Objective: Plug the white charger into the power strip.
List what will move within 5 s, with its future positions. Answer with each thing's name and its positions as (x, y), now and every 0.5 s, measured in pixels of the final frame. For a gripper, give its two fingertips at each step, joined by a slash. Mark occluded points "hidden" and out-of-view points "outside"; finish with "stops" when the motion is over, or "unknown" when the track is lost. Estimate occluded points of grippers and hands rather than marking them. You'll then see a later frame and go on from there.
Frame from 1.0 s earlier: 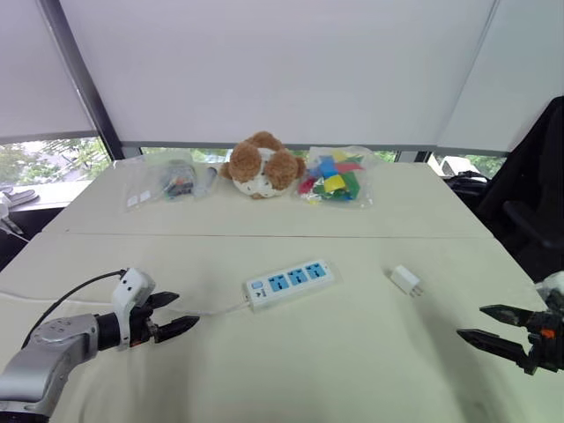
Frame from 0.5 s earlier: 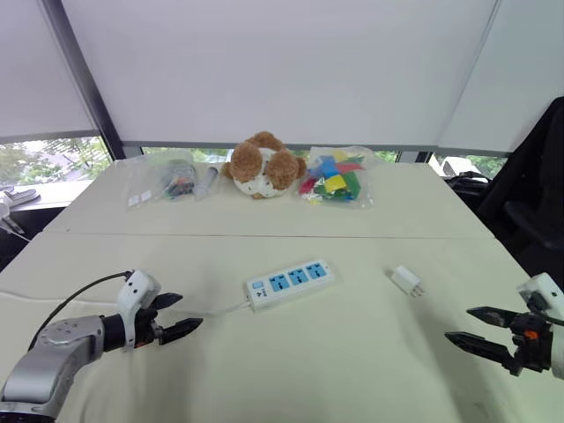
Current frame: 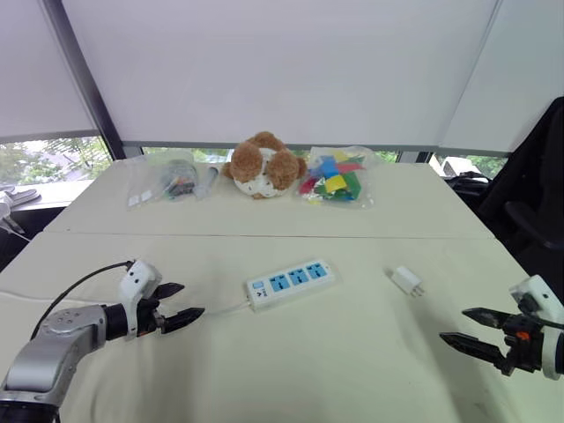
white power strip with blue sockets: (290, 284) (291, 284) (293, 283) (303, 282) (314, 294) (320, 299) (318, 299) (315, 300) (308, 302) (303, 306) (302, 309)
white charger: (406, 280) (407, 280) (410, 281) (419, 284) (423, 286) (427, 288) (426, 287) (402, 277) (345, 255) (336, 275) (333, 290)
left gripper: (185, 286)/(205, 308) (228, 276)/(239, 308) (256, 278)/(269, 310) (269, 273)/(280, 301) (280, 278)/(285, 310) (286, 281)/(289, 314) (283, 281)/(287, 315) (280, 282)/(284, 315) (273, 283)/(275, 315) (271, 285)/(271, 318) (270, 288)/(269, 321)
right gripper: (461, 312)/(439, 334) (432, 294)/(412, 320) (399, 306)/(380, 335) (404, 301)/(387, 327) (407, 270)/(398, 282) (415, 272)/(409, 280) (419, 278)/(411, 288) (399, 265)/(390, 275) (346, 238)/(337, 251) (337, 259)/(329, 271) (334, 274)/(326, 287)

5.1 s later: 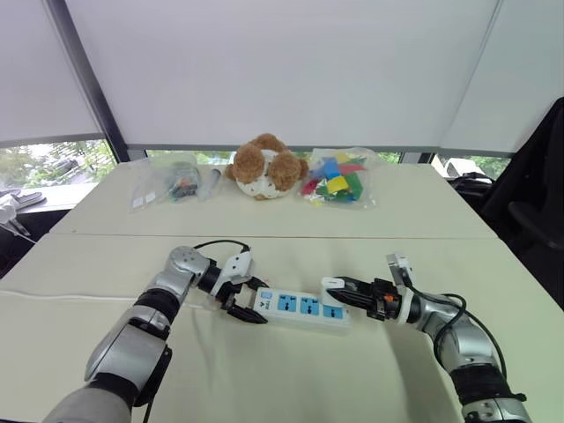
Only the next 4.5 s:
white power strip with blue sockets: (301, 309) (300, 311) (295, 317) (292, 320) (296, 320) (298, 318) (300, 317) (301, 316) (299, 314) (292, 313)
white charger: (332, 293) (331, 296) (326, 302) (324, 304) (329, 302) (332, 303) (334, 304) (335, 304) (333, 302) (325, 300)
left gripper: (270, 288)/(269, 322) (267, 291)/(267, 324) (263, 296)/(262, 329) (260, 298)/(259, 332) (263, 298)/(261, 331) (266, 297)/(265, 331) (269, 296)/(267, 330) (271, 295)/(269, 329) (257, 291)/(257, 325) (233, 288)/(236, 321)
right gripper: (333, 278)/(325, 290) (332, 282)/(324, 295) (327, 288)/(319, 302) (325, 290)/(318, 310) (330, 287)/(324, 315) (325, 285)/(321, 306) (320, 285)/(318, 300) (324, 279)/(320, 303) (362, 272)/(353, 308) (406, 283)/(393, 315)

